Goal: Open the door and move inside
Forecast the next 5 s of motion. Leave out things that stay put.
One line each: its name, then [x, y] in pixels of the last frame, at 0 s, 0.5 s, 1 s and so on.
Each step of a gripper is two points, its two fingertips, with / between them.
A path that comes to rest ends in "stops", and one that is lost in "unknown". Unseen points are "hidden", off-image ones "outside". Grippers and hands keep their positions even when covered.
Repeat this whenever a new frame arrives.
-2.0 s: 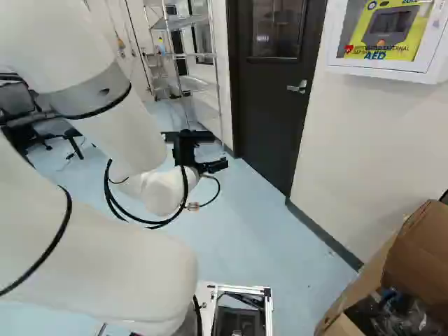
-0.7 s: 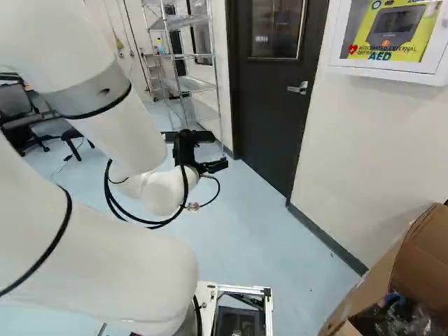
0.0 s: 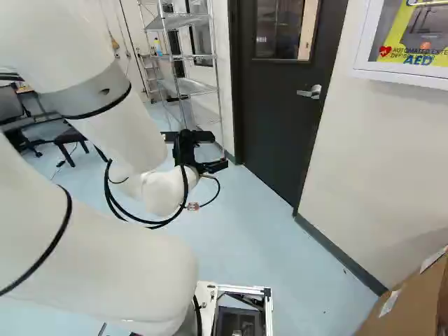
dark door with window and lever handle: [281, 86] [273, 87] [254, 90] [234, 92] [213, 94] [195, 96] [182, 98] [178, 102] stops
black two-finger gripper: [225, 161]/[157, 161] [225, 161]/[157, 161] [225, 161]/[157, 161] [225, 161]/[157, 161] [225, 161]/[157, 161] [225, 161]/[157, 161] [225, 161]/[157, 161] [225, 161]/[157, 161] [225, 160]/[157, 160] [227, 150]/[159, 150] [227, 138]/[160, 138]

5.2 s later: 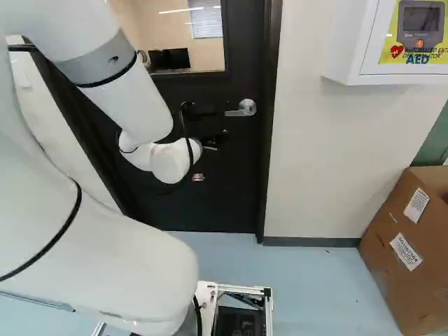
black two-finger gripper: [227, 134]/[160, 134] [226, 124]/[160, 124] [226, 115]/[161, 116] [228, 109]/[162, 109] [229, 103]/[164, 102] [232, 103]/[170, 102] [237, 107]/[178, 106] [237, 117]/[181, 113] [238, 124]/[182, 120] [240, 129]/[185, 122] [246, 134]/[192, 120]

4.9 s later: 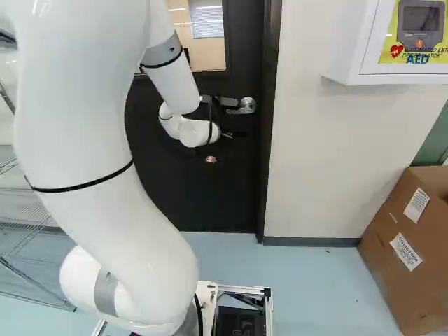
dark door with window and lever handle: [177, 102] [177, 102] [177, 100] [176, 98] [175, 97] [173, 96] [171, 95] [169, 94] stops
black two-finger gripper: [245, 133]/[190, 122] [249, 136]/[197, 113] [252, 129]/[204, 109] [252, 126]/[207, 107] [250, 123]/[206, 106] [243, 118]/[200, 107] [236, 113]/[194, 109] [230, 111]/[189, 110] [228, 111]/[186, 111] [227, 112]/[183, 112] [225, 113]/[180, 113]

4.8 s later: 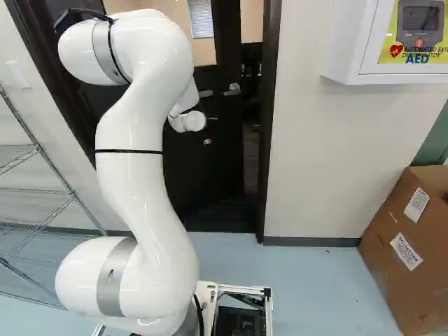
black two-finger gripper: [225, 112]/[181, 113] [224, 114]/[178, 115] [223, 117]/[174, 118] [222, 122]/[171, 122] [222, 127]/[168, 127] [221, 132]/[165, 132] [221, 136]/[163, 135] stops

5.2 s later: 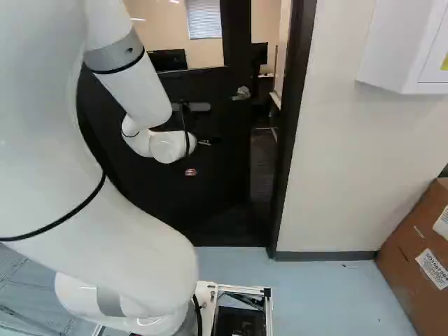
dark door with window and lever handle: [169, 99] [160, 103] [162, 105] [163, 108] [164, 110] [164, 112] [162, 112] [158, 110] [153, 109] [146, 108] [139, 106]
black two-finger gripper: [221, 136]/[162, 136] [221, 136]/[162, 136] [221, 136]/[162, 136] [221, 136]/[162, 136] [221, 136]/[162, 136] [221, 136]/[163, 136] [220, 134]/[163, 133] [217, 129]/[163, 129] [213, 125]/[162, 125] [208, 122]/[160, 122] [202, 118]/[158, 118]

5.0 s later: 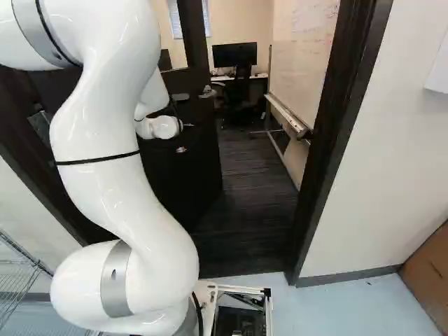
dark door with window and lever handle: [139, 106] [132, 106] [124, 105] [117, 104] [113, 104] stops
black two-finger gripper: [202, 118]/[158, 118] [197, 117]/[154, 117] [190, 115]/[150, 115] [184, 114]/[146, 115] [181, 114]/[144, 115] [179, 114]/[143, 115] [184, 113]/[147, 114] [192, 113]/[152, 113] [197, 113]/[156, 114] [199, 114]/[158, 114] [201, 115]/[158, 115]

